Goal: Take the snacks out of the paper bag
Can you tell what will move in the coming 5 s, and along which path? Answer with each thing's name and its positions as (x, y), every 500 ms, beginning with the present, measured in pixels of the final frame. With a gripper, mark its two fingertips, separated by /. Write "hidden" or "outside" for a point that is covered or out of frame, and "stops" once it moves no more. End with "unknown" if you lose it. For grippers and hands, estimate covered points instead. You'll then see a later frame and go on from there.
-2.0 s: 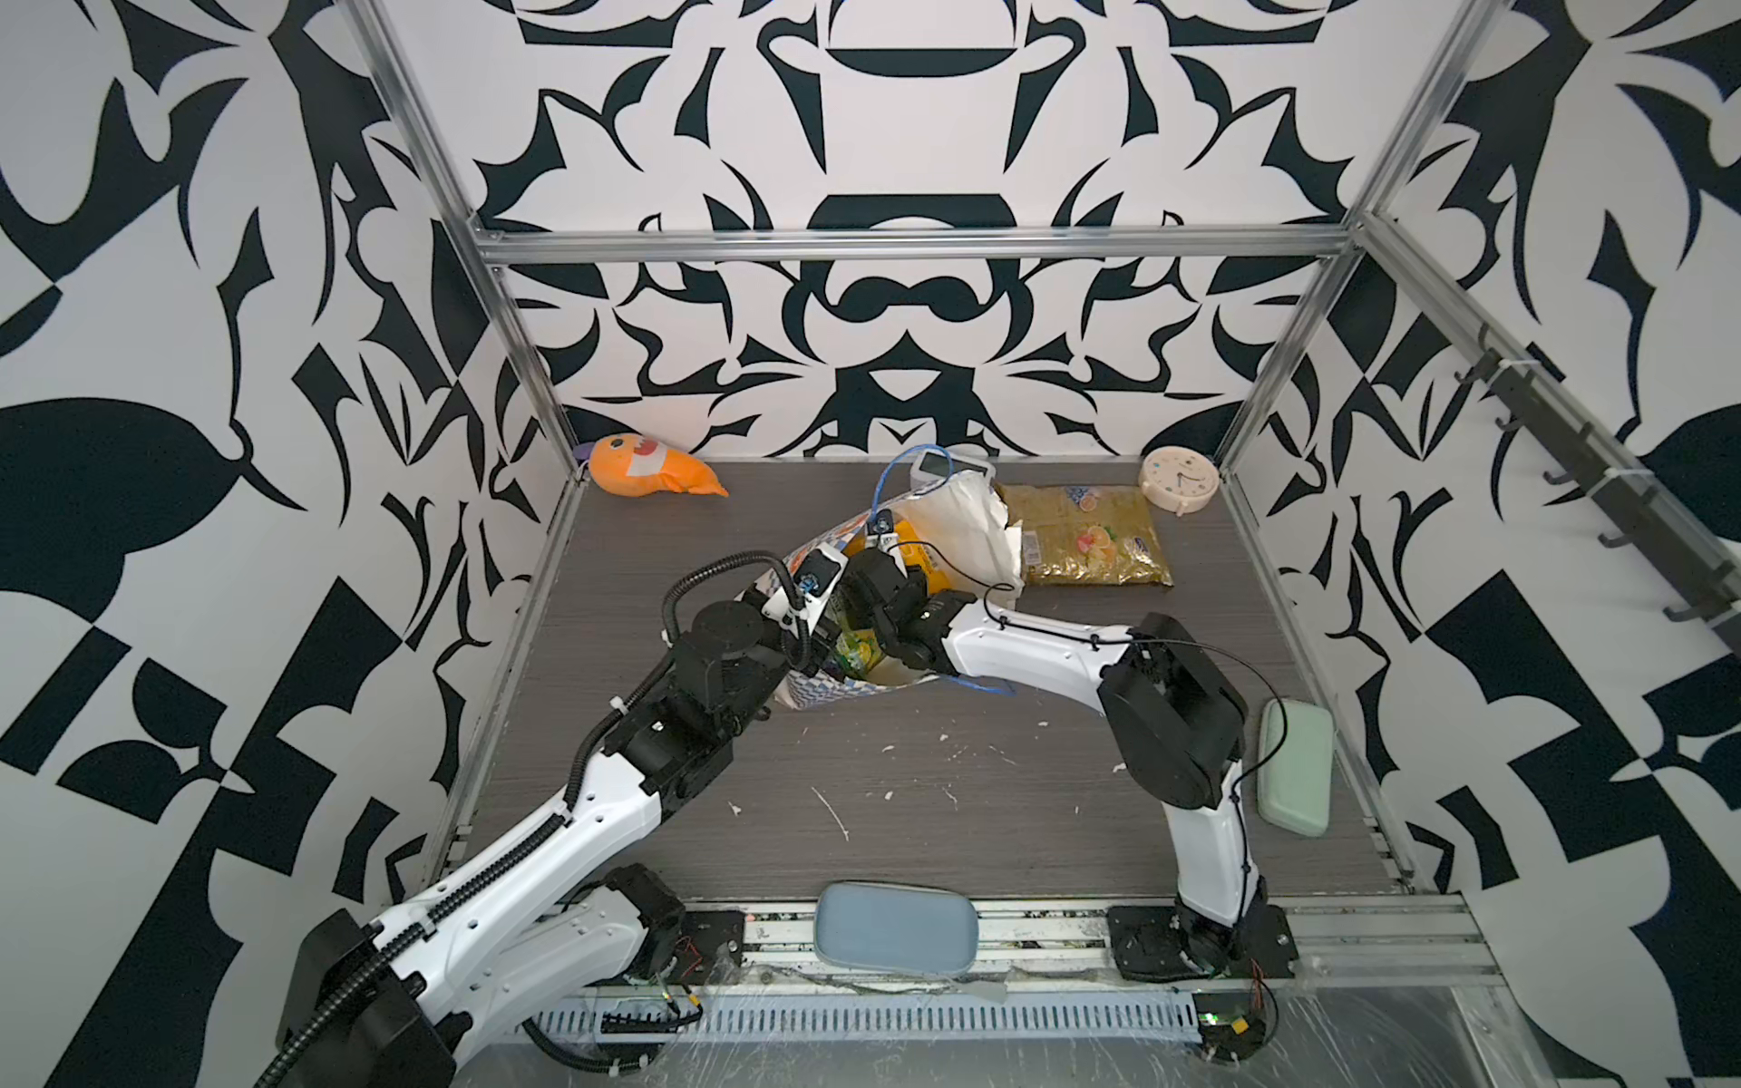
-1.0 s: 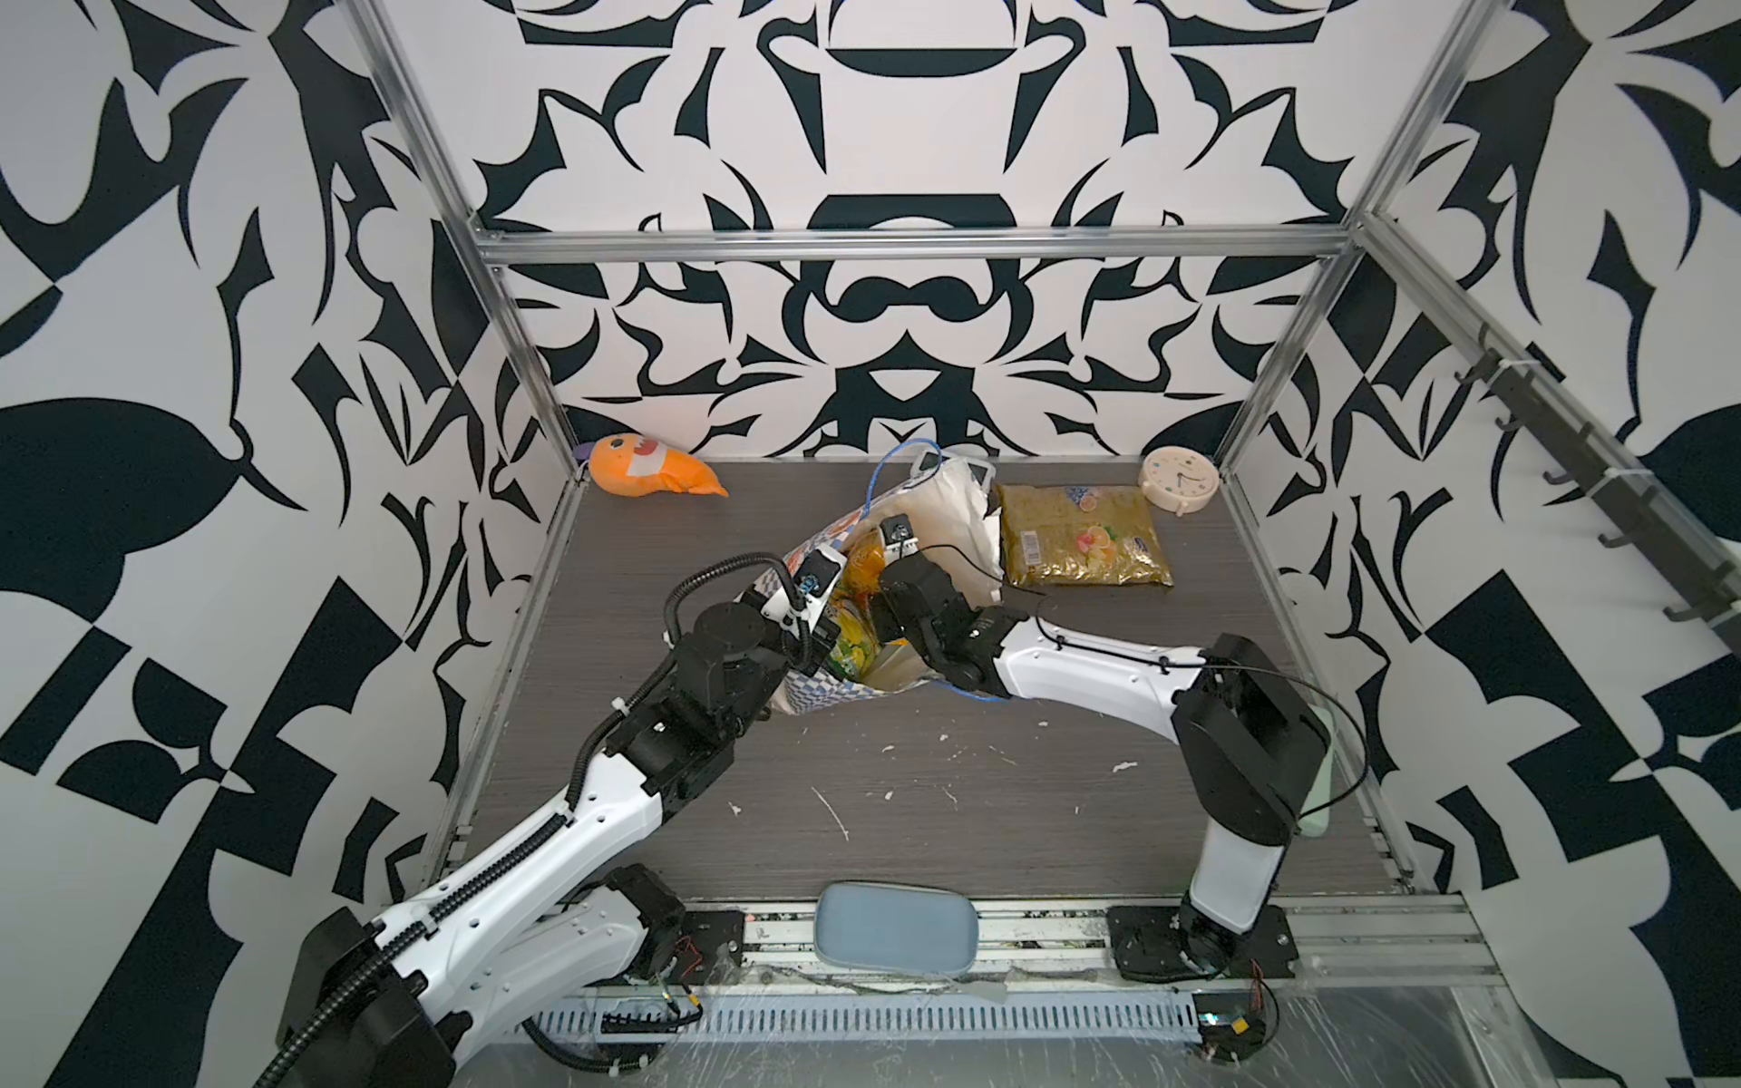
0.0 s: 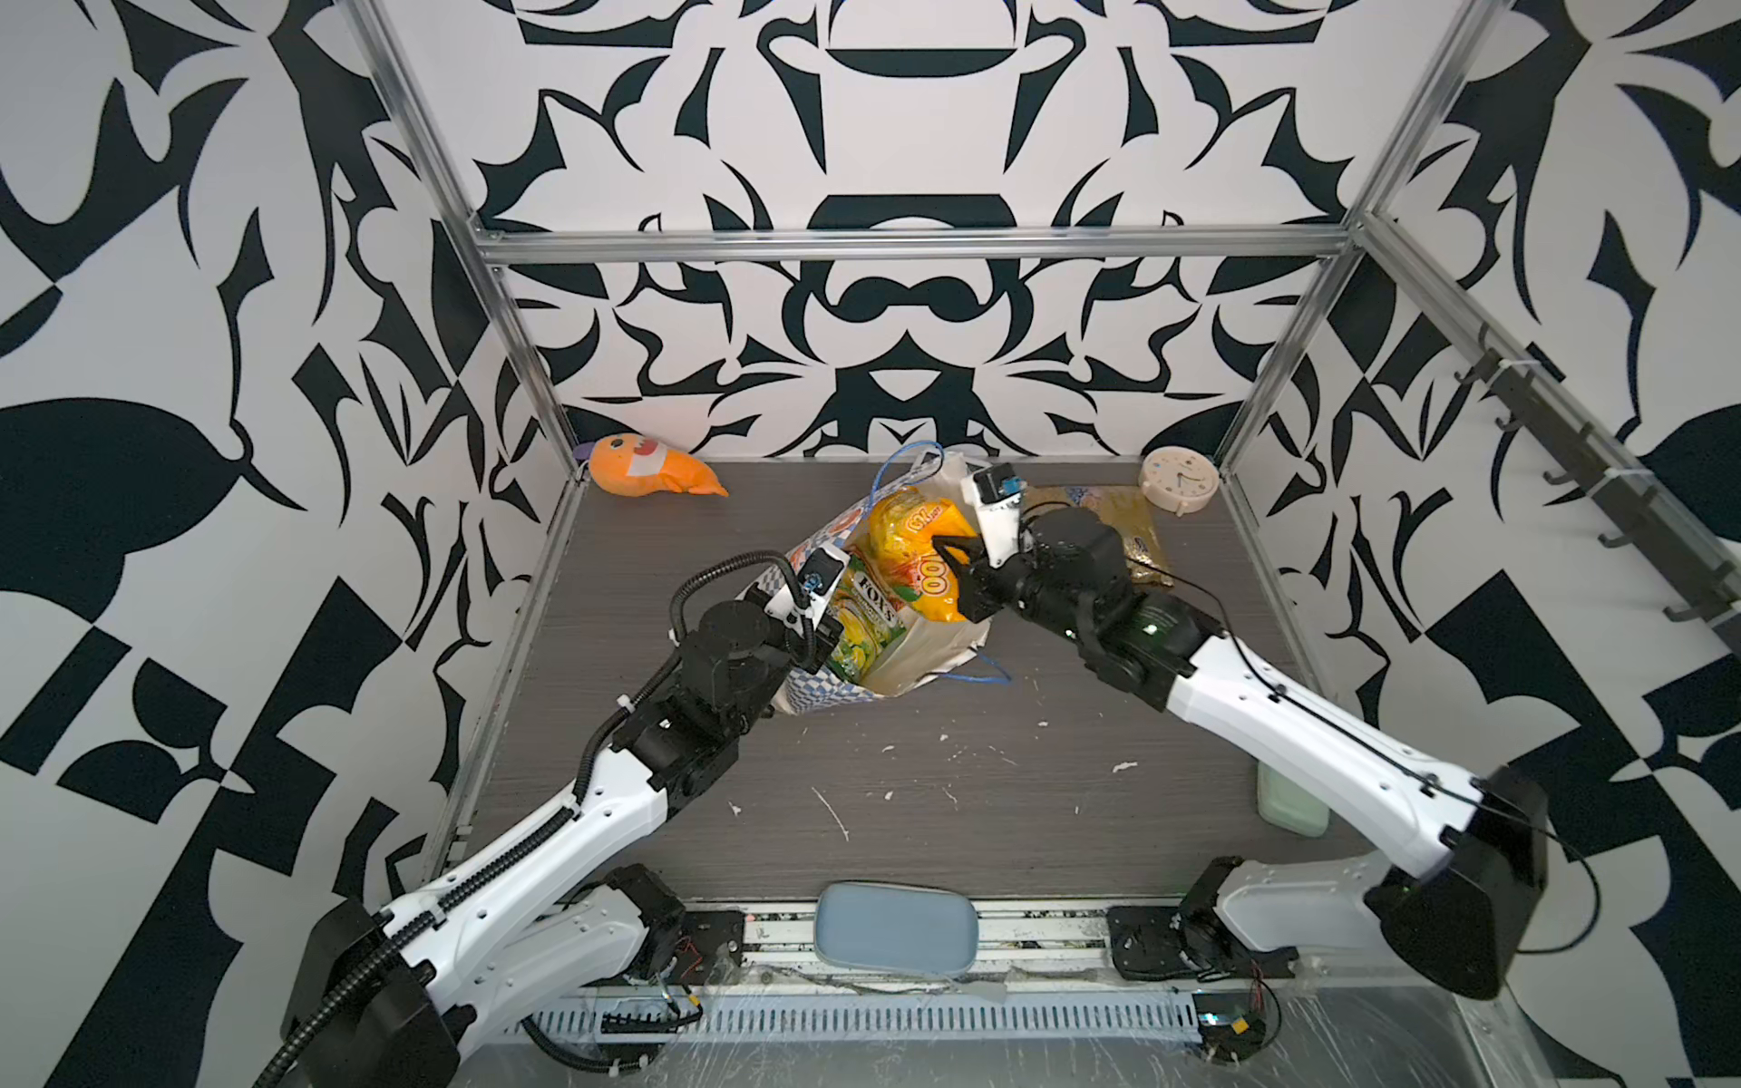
yellow snack pouch: (919, 552) (1042, 520) (1211, 571) (1181, 607) (1127, 617) (1113, 625) (1083, 623) (1083, 624) (1083, 625) (1099, 628) (1118, 632)
robot's right gripper: (941, 544)/(943, 544) (1065, 514)/(1066, 513) (1226, 549)/(1227, 549) (1194, 576)/(1195, 576) (1127, 581)/(1128, 581) (1107, 586)/(1139, 584) (1048, 586)/(1064, 588) (1057, 614)/(1070, 616) (1037, 598)/(1059, 600) (1015, 612)/(1044, 607) (1053, 615)/(1069, 610)

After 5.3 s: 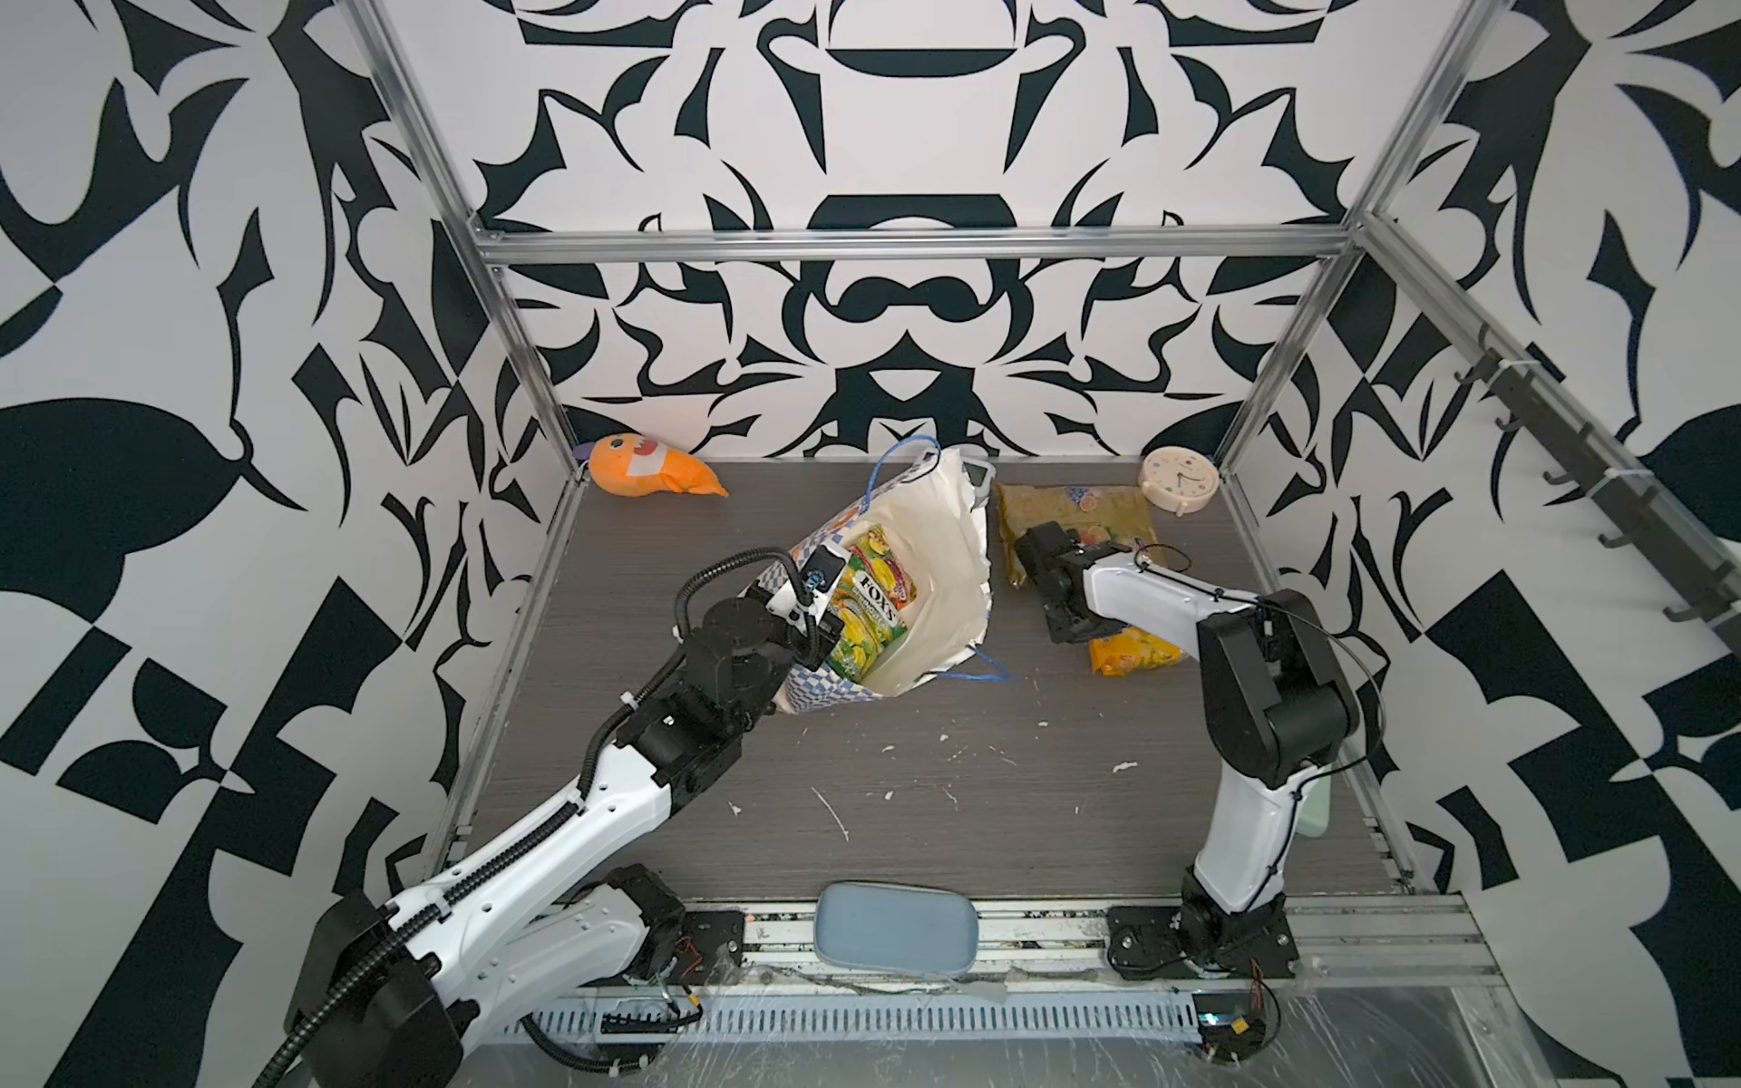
yellow snack pouch: (1132, 634) (1163, 634) (1166, 632) (1163, 626) (1166, 617) stops
robot's right gripper: (1093, 625)/(1110, 621) (1124, 616)/(1140, 614) (1114, 582)/(1165, 582) (1122, 640)/(1188, 670) (1116, 642)/(1175, 669) (1130, 642)/(1187, 664) (1143, 610)/(1197, 639) (1052, 612)/(1053, 612) (1036, 600)/(1037, 600) (1042, 582)/(1043, 582) (1052, 520)/(1055, 520)

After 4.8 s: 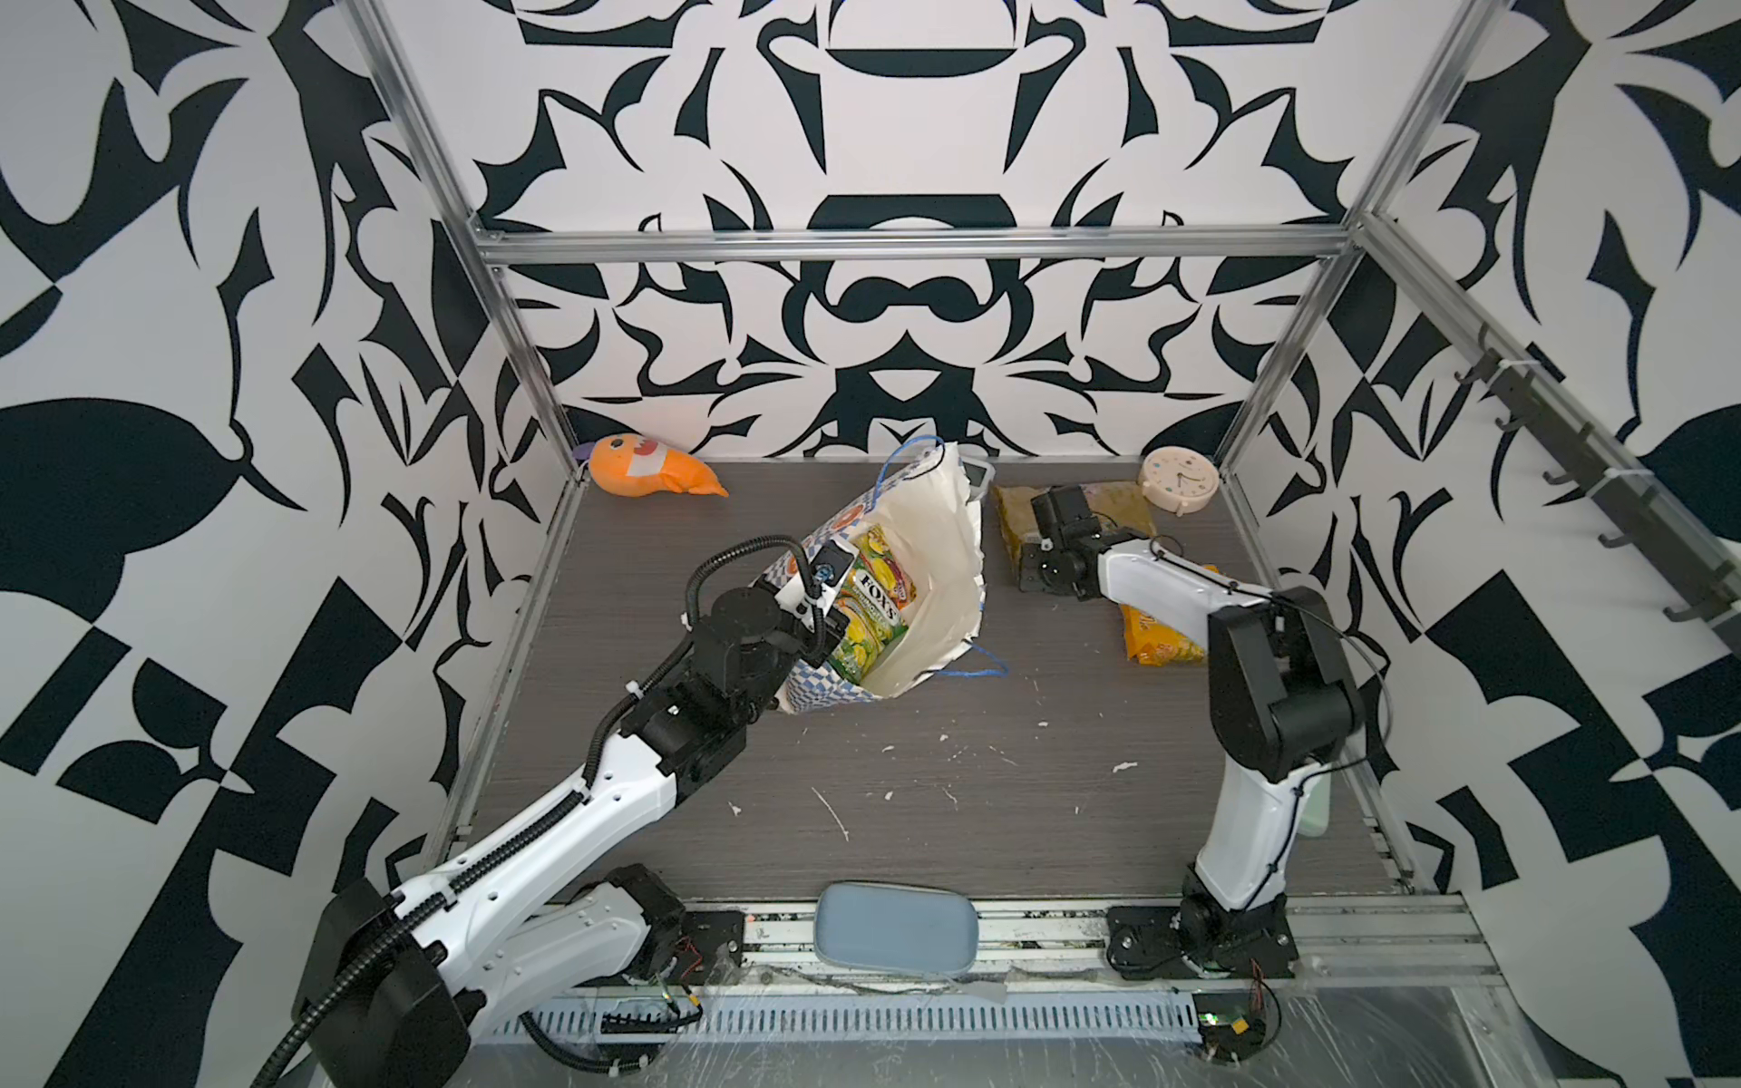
paper bag with blue handles: (881, 582) (881, 582) (889, 572) (905, 571) (903, 591) (906, 604) stops
green candy packet: (868, 620) (868, 620) (880, 615) (871, 605) (873, 604) (879, 607) (887, 598) (895, 598) (911, 593) (930, 598) hidden
orange candy packet: (876, 574) (876, 574) (894, 566) (900, 548) (893, 554) (895, 560) stops
robot's left gripper: (833, 567)/(834, 568) (834, 567)/(835, 568) (842, 548)/(843, 549) (843, 518)/(844, 519) (838, 554)/(839, 555) (842, 563)/(843, 564) stops
robot's right gripper: (1043, 574)/(1043, 574) (1001, 508)/(1003, 506) (898, 607)/(899, 606) (890, 608)/(891, 607) (891, 614)/(919, 605) (860, 617)/(904, 605) (823, 613)/(888, 596) (863, 600)/(895, 593) (895, 580)/(909, 578) (921, 573)/(951, 574) (935, 579)/(944, 580)

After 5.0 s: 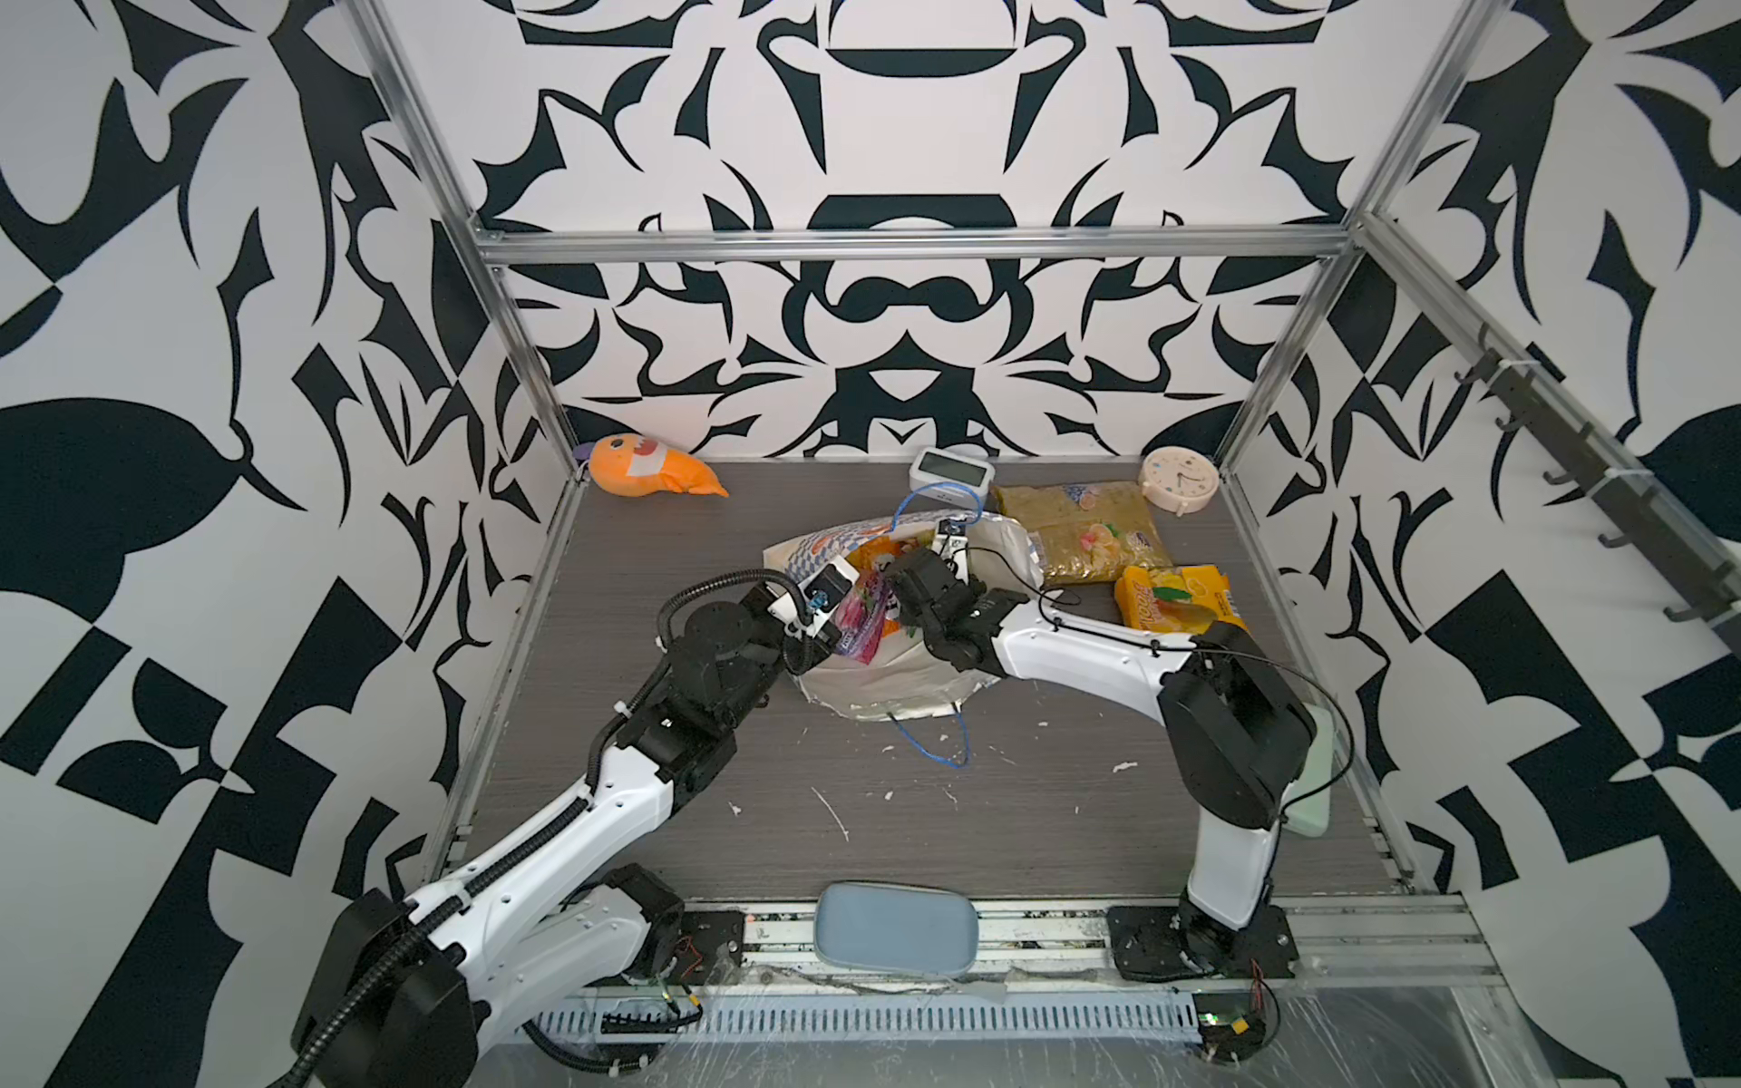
green candy packet: hidden hidden hidden (889, 631) (875, 633) (875, 628) (886, 626) (889, 618) (902, 605) (915, 598) (925, 596)
robot's left gripper: (836, 568)/(837, 569) (832, 563)/(834, 564) (831, 556)/(832, 557) (829, 552)/(830, 553) (818, 551)/(819, 552) (820, 562)/(821, 563) (812, 545)/(813, 545) stops
robot's right gripper: (935, 579)/(944, 580) (927, 583)/(928, 583) (903, 564)/(904, 564) (862, 584)/(897, 572) (840, 619)/(897, 593) (846, 628)/(902, 603) (844, 641)/(897, 616) (839, 635)/(895, 612) (871, 614)/(910, 602) (890, 600)/(931, 590) (919, 590)/(935, 586)

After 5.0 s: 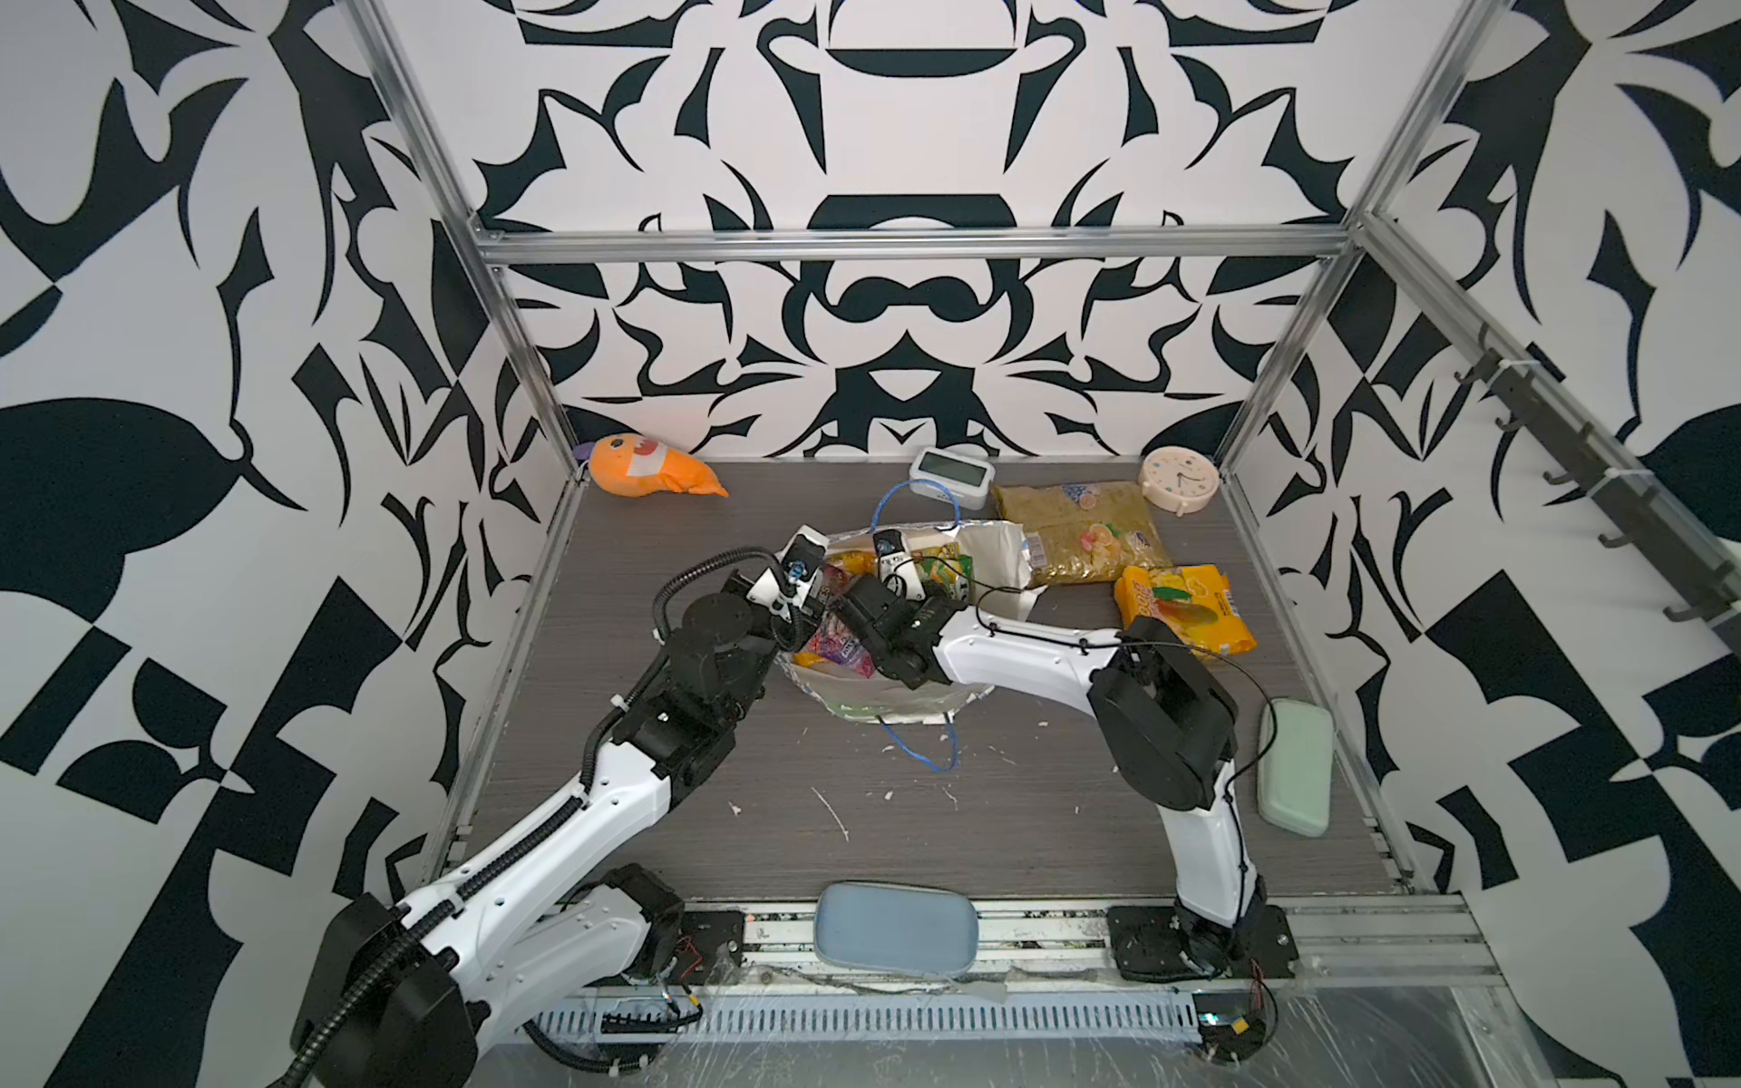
green candy packet: (925, 596) (927, 593) (910, 595) (891, 600) (887, 589) (930, 564) (1005, 537) (1079, 537) (1097, 564) (1084, 595) (1072, 625)
robot's left gripper: (802, 548)/(803, 549) (802, 548)/(803, 549) (797, 546)/(798, 547) (798, 545)/(799, 546) (795, 542)/(796, 543) (793, 540)/(794, 541) (785, 535)/(787, 536) (770, 528)/(772, 528) (741, 530)/(742, 530) stops
robot's right gripper: (919, 590)/(935, 586) (937, 585)/(938, 584) (897, 581)/(898, 580) (885, 578)/(886, 578) (877, 564)/(878, 564) (935, 532)/(936, 532) (999, 514)/(1000, 513) (1103, 502)/(1104, 502) (1091, 559)/(1092, 559) (1068, 591)/(1069, 591) (1052, 592)/(1061, 586)

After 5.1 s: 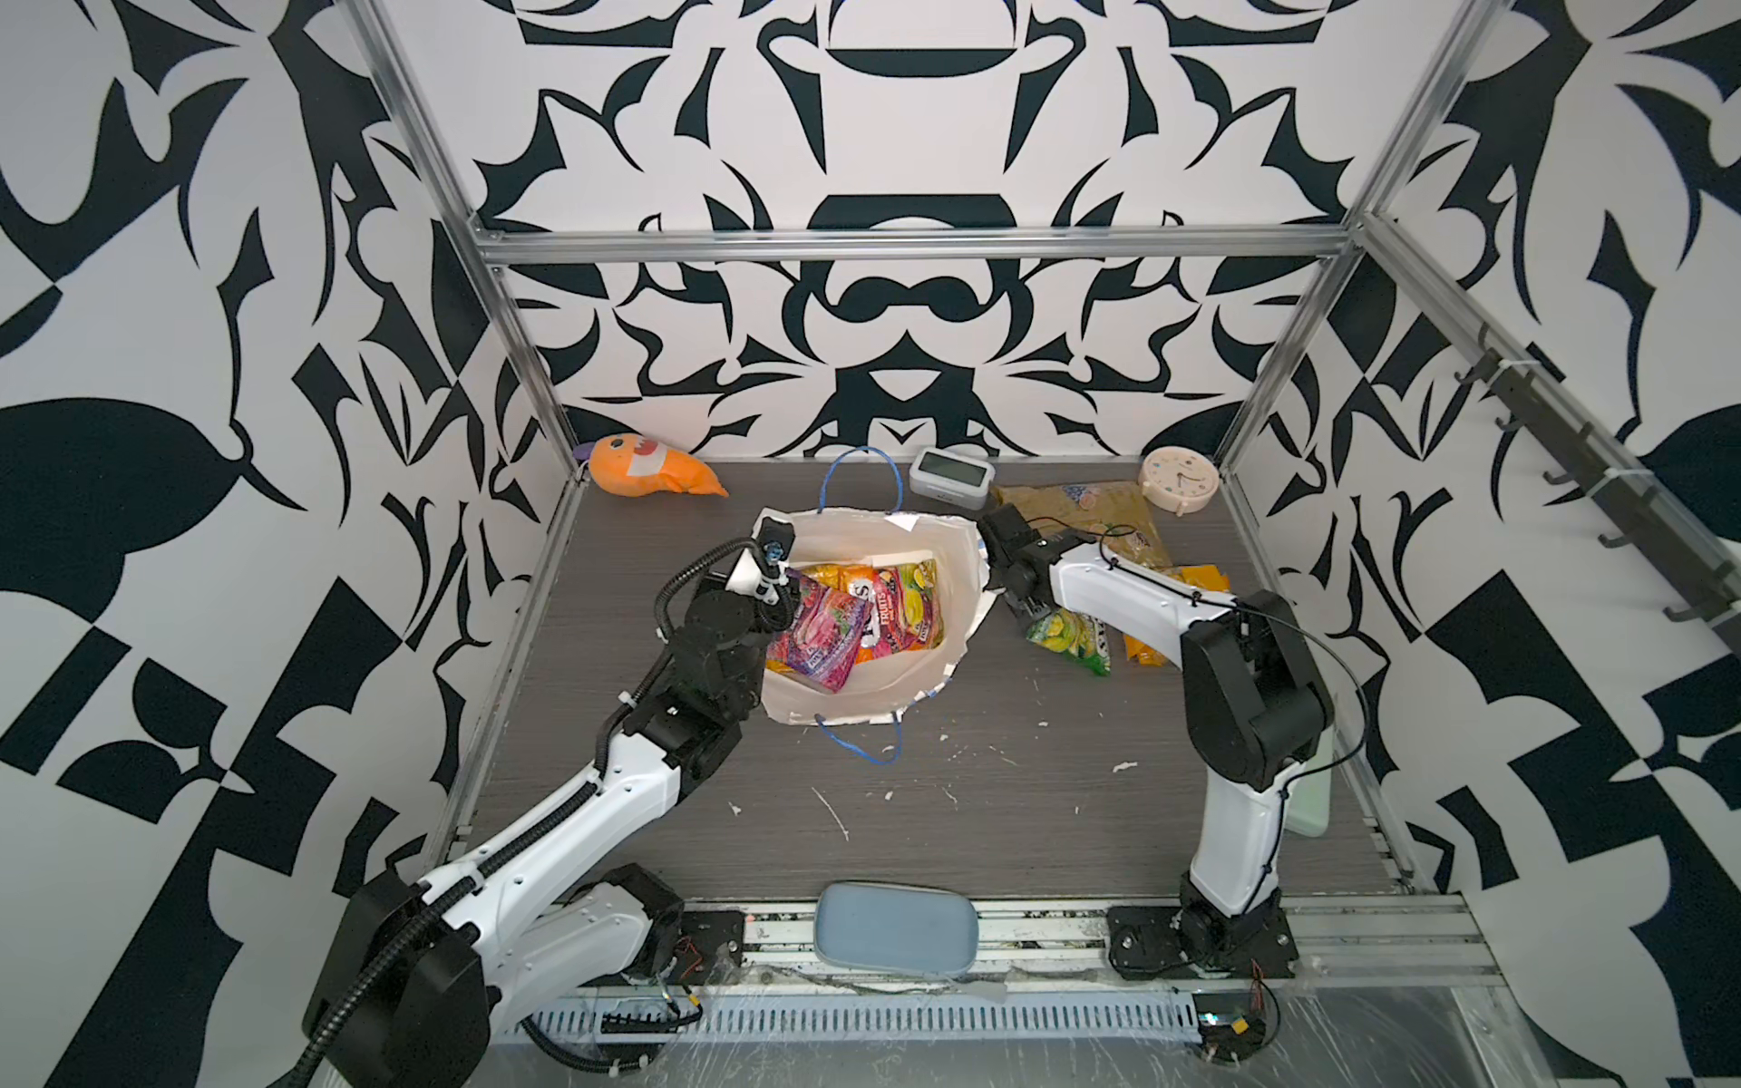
robot's right gripper: (1048, 593)/(1065, 583) (1033, 586)/(1053, 577) (1047, 597)/(1051, 597) (1037, 606)/(1042, 606) (1038, 588)/(1054, 589) (1034, 612)/(1049, 612) (1066, 582)/(1087, 584) (1076, 616)/(1103, 622) (1056, 592)/(1086, 597) (1047, 626)/(1058, 626) (1043, 624)/(1059, 624)

